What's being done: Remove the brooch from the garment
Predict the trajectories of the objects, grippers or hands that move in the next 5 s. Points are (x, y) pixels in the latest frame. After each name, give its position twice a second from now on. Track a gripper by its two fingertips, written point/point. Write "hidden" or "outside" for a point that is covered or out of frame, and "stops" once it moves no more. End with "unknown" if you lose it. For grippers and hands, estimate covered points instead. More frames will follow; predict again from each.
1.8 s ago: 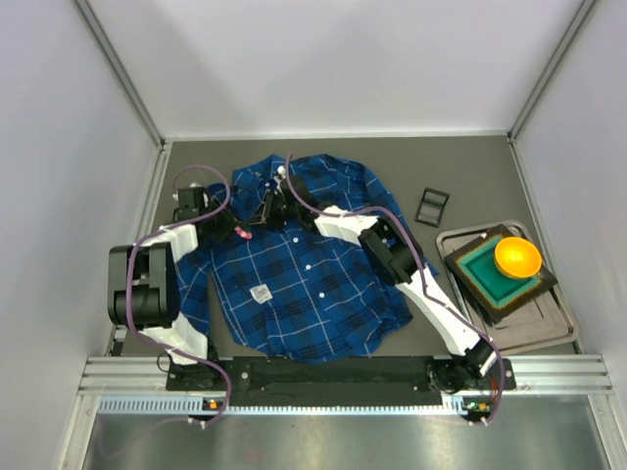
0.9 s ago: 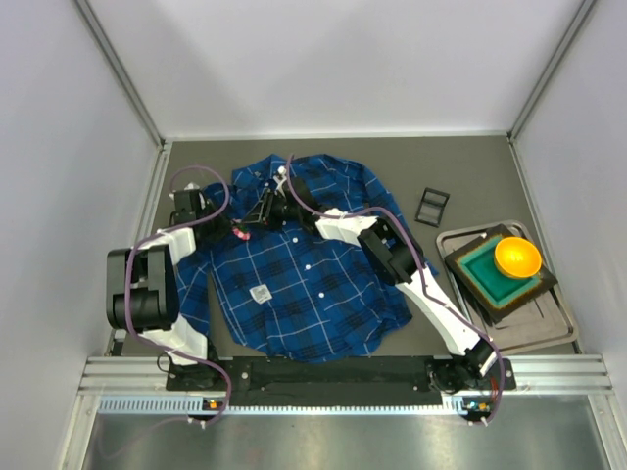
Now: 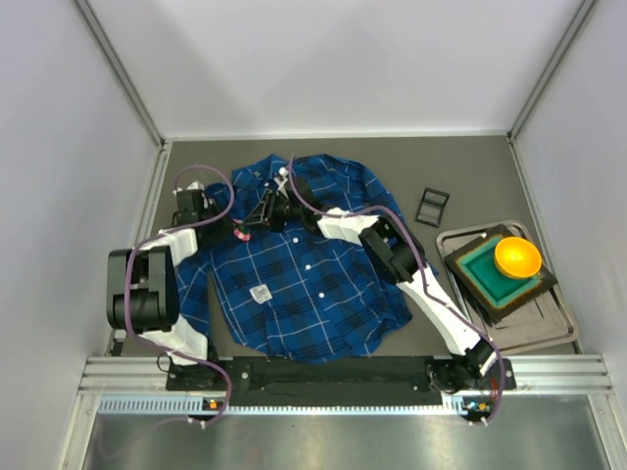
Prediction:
pink flower brooch: (242, 232) (243, 231) (243, 231) (241, 231) (239, 230) (235, 225) (231, 221) (225, 223) (224, 217) (271, 218) (301, 237)
left gripper: (233, 230)/(237, 225) (233, 229)/(237, 224) (233, 229)/(237, 224) (231, 228)/(235, 223) (229, 226)/(233, 221) (257, 220)/(263, 217) (280, 217)/(288, 214) (278, 214)/(286, 211) (241, 212)/(247, 209) (266, 217)/(267, 213) (296, 233)/(296, 230)
right gripper: (243, 223)/(250, 227) (244, 223)/(251, 227) (246, 224)/(252, 228) (245, 222)/(251, 226) (245, 218)/(252, 223) (265, 214)/(271, 220) (281, 211)/(287, 217) (280, 210)/(286, 216) (285, 206)/(298, 216) (318, 234)/(327, 240) (339, 261)/(344, 265)

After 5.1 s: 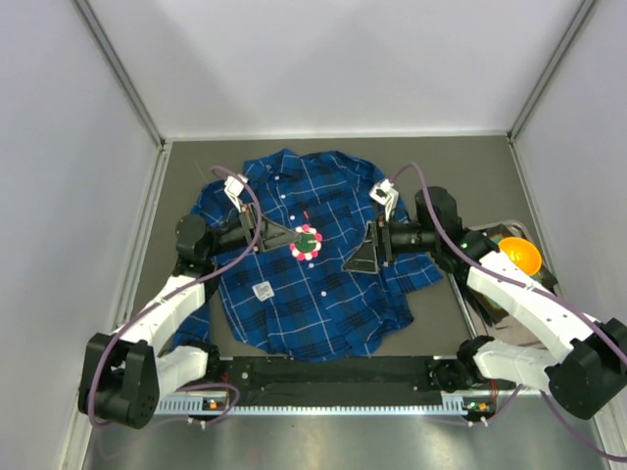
pink flower brooch: (306, 243) (307, 252) (308, 257) (308, 261) (307, 262) (307, 261) (315, 244) (317, 237) (313, 242) (315, 246) (321, 254)
left gripper: (301, 239)/(301, 235) (302, 249)/(302, 245) (304, 253)/(304, 249) (305, 257)/(305, 253) (305, 258)/(305, 254) (306, 256)/(306, 252) (300, 251)/(299, 247) (309, 252)/(307, 249) (312, 249)/(311, 244) (312, 252)/(312, 248) (317, 260)/(317, 256)
right gripper: (342, 266)/(347, 271) (329, 260)/(332, 264) (321, 258)/(324, 263) (314, 263)/(317, 268) (311, 266)/(314, 271) (311, 265)/(314, 269) (318, 249)/(320, 253) (318, 243)/(320, 247) (313, 247)/(315, 251) (312, 270)/(315, 275) (326, 278)/(328, 282)

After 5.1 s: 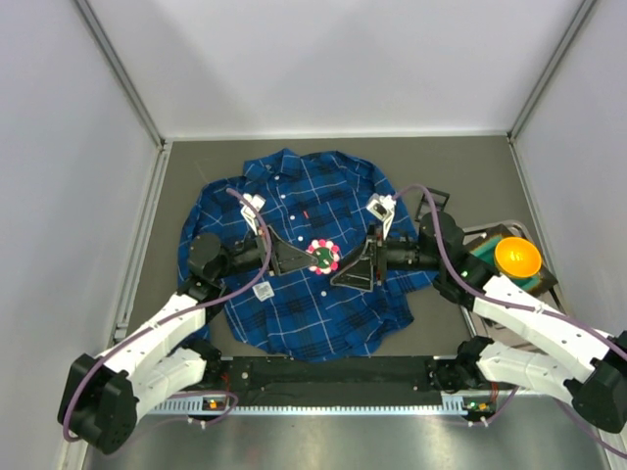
right gripper: (330, 280)/(332, 284) (329, 280)/(331, 285) (329, 274)/(330, 278) (327, 273)/(329, 277) (326, 270)/(327, 274) (324, 265)/(326, 269) (323, 261)/(325, 265) stops

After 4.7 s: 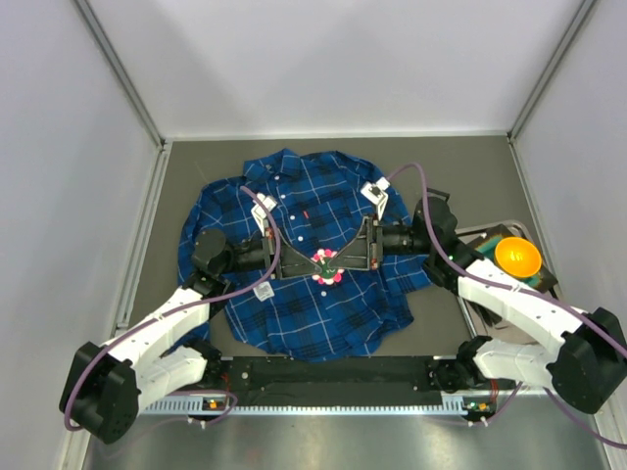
pink flower brooch: (327, 266) (327, 263) (326, 260) (332, 249) (335, 244) (334, 246) (333, 248) (333, 250) (331, 256) (330, 263) (329, 261)
left gripper: (322, 270)/(322, 266) (323, 267)/(323, 263) (323, 263)/(323, 259) (329, 273)/(330, 268) (329, 278)/(333, 270) (329, 276)/(337, 265) (328, 268)/(334, 259) (327, 260)/(330, 253) (330, 260)/(330, 255) (325, 269)/(325, 264) (328, 280)/(328, 276)
right gripper: (328, 261)/(330, 265) (327, 258)/(329, 262) (326, 255)/(328, 259) (333, 244)/(335, 248) (337, 239)/(339, 243) (336, 240)/(337, 244) (335, 243)/(337, 247) (334, 246)/(336, 250) (332, 251)/(334, 255) stops

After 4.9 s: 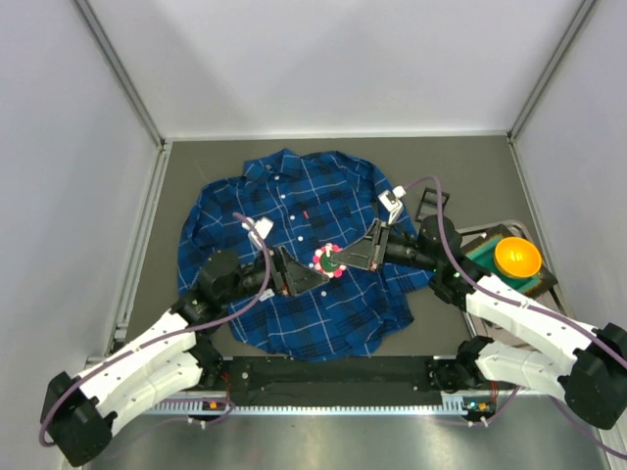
left gripper: (328, 281)/(328, 277) (330, 275)/(330, 270) (331, 270)/(331, 266) (330, 268)/(330, 264) (328, 266)/(328, 262) (328, 265)/(328, 261) (328, 266)/(328, 262) (327, 268)/(327, 264) (323, 269)/(323, 265) (320, 270)/(320, 266) (319, 261)/(319, 257)
right gripper: (331, 256)/(333, 259) (332, 258)/(334, 262) (332, 260)/(334, 264) (332, 261)/(334, 265) (331, 261)/(333, 265) (331, 262)/(333, 266) (331, 262)/(333, 266) (329, 265)/(331, 269) (328, 266)/(330, 270) (327, 267)/(329, 271) (329, 286)/(340, 299)

